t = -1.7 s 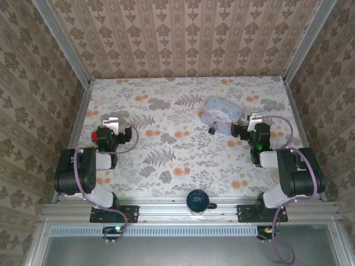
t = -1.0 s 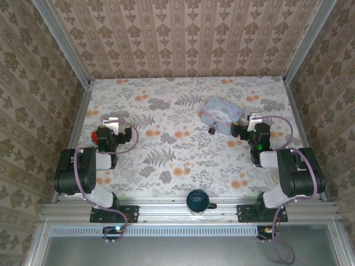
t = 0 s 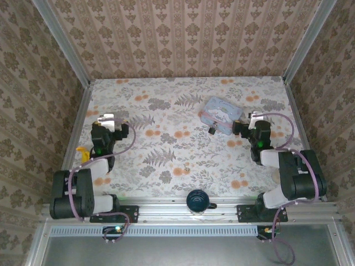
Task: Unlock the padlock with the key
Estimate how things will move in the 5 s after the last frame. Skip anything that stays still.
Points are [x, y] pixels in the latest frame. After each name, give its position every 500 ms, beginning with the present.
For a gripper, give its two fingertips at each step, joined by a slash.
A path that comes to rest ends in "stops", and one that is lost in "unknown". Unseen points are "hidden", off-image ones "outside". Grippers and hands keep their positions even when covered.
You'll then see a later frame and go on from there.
small metal key: [187, 168] [187, 168] [187, 168] [187, 168] [188, 168] [188, 164] [185, 151] [180, 139] [180, 137] stops
robot's left gripper: [103, 121]/[123, 121] [128, 122]/[147, 125] [171, 153]/[180, 164] [182, 164]/[186, 172] [187, 167]/[189, 174] [191, 168]/[191, 168] [185, 148]/[185, 148] [179, 136]/[179, 136] [181, 136]/[181, 136] stops
robot's right gripper: [238, 121]/[256, 121] [245, 116]/[265, 120] [239, 132]/[259, 140] [239, 135]/[258, 144] [239, 135]/[258, 144] [237, 135]/[255, 145] [222, 140]/[239, 146] [199, 146]/[208, 144] [184, 142]/[190, 139] [182, 140]/[187, 137] [182, 142]/[186, 139]

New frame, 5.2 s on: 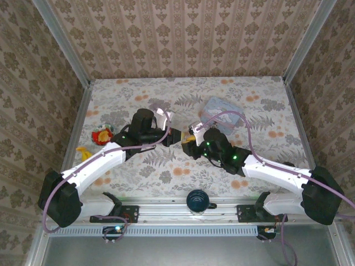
small metal key: [183, 137] [184, 137] [185, 136] [190, 134] [195, 132] [196, 132] [196, 132] [196, 132] [197, 131] [195, 132] [185, 132]
robot's left gripper: [184, 135]/[184, 135] [184, 135]/[184, 135] [184, 135]/[185, 136] [164, 127]/[172, 132] [176, 142]/[183, 154] [190, 129]/[193, 136] [193, 131]/[196, 138] [194, 129]/[196, 133] [197, 130]/[197, 131] [196, 131]/[196, 132] [177, 132]/[177, 132]
robot's right gripper: [182, 143]/[187, 140] [182, 141]/[186, 138] [184, 139]/[185, 139] [194, 131]/[194, 131] [199, 128]/[199, 128] [198, 130]/[198, 130] [198, 130]/[198, 130] [198, 130]/[198, 130] [198, 129]/[198, 129] [198, 130]/[199, 131] [198, 125]/[206, 130]

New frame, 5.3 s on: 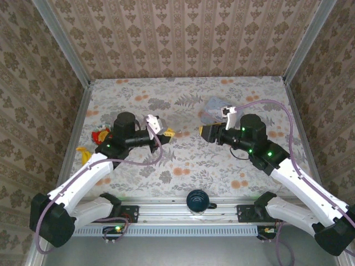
small metal key: [177, 132] [180, 142] [181, 144] [181, 145] [181, 144] [182, 141] [183, 140] hidden hidden hidden hidden
light blue tin box: [221, 115] [221, 115] [221, 115] [221, 115] [221, 115] [221, 115] [221, 115] [221, 115] [221, 115] [220, 115] [211, 115]
robot's left gripper: [174, 134]/[175, 134] [178, 145]/[178, 145] [179, 146]/[179, 146] [179, 146]/[179, 146] [179, 145]/[179, 145] [170, 131]/[173, 138] [170, 128]/[175, 139] [173, 117]/[187, 123] [192, 108]/[204, 110] [201, 107]/[209, 108] [194, 114]/[201, 115]
robot's right gripper: [200, 128]/[206, 127] [185, 141]/[189, 136] [183, 144]/[186, 138] [182, 143]/[183, 141] [182, 142]/[182, 142] [186, 139]/[186, 139] [188, 136]/[188, 136] [223, 125]/[223, 125] [250, 127]/[250, 127] [244, 119]/[244, 119] [231, 114]/[232, 114]

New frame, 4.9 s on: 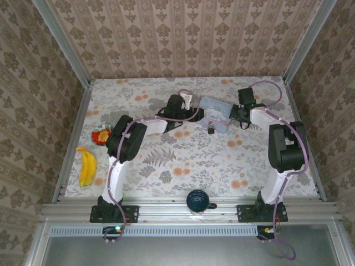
small metal key: hidden hidden hidden [215, 137] [212, 143] [214, 143] [216, 142] [218, 141] stops
small black padlock: [211, 129] [199, 135] [195, 141] [195, 142] [195, 142] hidden hidden hidden hidden hidden hidden
light blue tin box: [215, 114] [193, 119] [186, 126] [186, 126] [186, 126] [185, 125] [184, 123] [184, 122] [184, 121] [184, 119] [185, 117]
robot's left gripper: [198, 112]/[205, 113] [178, 126]/[186, 125] [170, 134]/[178, 133] [166, 140]/[177, 140] [182, 142]/[193, 142] [192, 137]/[201, 136] [183, 140]/[193, 138] [179, 141]/[193, 140] [180, 137]/[193, 137] [181, 137]/[191, 137] [184, 133]/[193, 133]
robot's right gripper: [236, 115]/[236, 116] [213, 113]/[213, 113] [210, 121]/[211, 121] [219, 137]/[219, 137] [215, 143]/[215, 143] [219, 144]/[220, 144] [220, 142]/[221, 142] [220, 141]/[220, 141] stops

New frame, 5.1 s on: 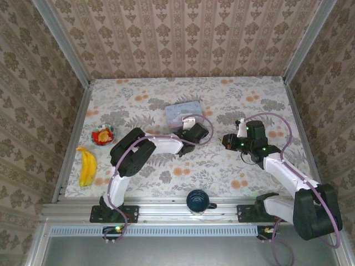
small metal key: [220, 140] [218, 143] [217, 146] [211, 148] [205, 148] [204, 146] [203, 144] [203, 142] [203, 142] [203, 140] [202, 139]
light blue tin box: [185, 116] [185, 118] [186, 120] [188, 123] [189, 123] [189, 122] [190, 121] [190, 120] stops
robot's left gripper: [184, 132]/[193, 132] [183, 130]/[188, 130] [189, 136]/[194, 135] [194, 142]/[199, 140] [197, 141]/[201, 137] [198, 139]/[202, 135] [199, 139]/[202, 135] [200, 138]/[203, 134] [200, 138]/[203, 134] [200, 137]/[204, 133] [199, 135]/[202, 131]
robot's right gripper: [222, 139]/[222, 139] [223, 139]/[223, 139] [221, 145]/[221, 145] [212, 149]/[213, 149] [206, 149]/[207, 149] [207, 146]/[207, 146] [206, 144]/[206, 144] [205, 142]/[205, 142] [205, 142]/[206, 142] [205, 140]/[205, 140] [205, 138]/[205, 138]

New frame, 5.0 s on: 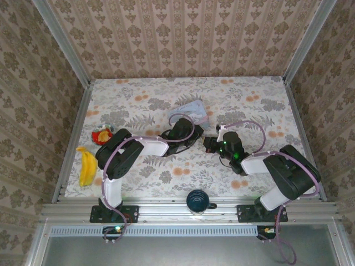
robot's right gripper: [205, 138]/[205, 138] [204, 137]/[204, 137] [205, 138]/[205, 138] [206, 138]/[206, 138] [206, 137]/[206, 137] [206, 137]/[206, 137] [205, 137]/[206, 137] [207, 137]/[211, 138] [213, 139]/[217, 140] [209, 143]/[212, 144] [206, 139]/[207, 140]

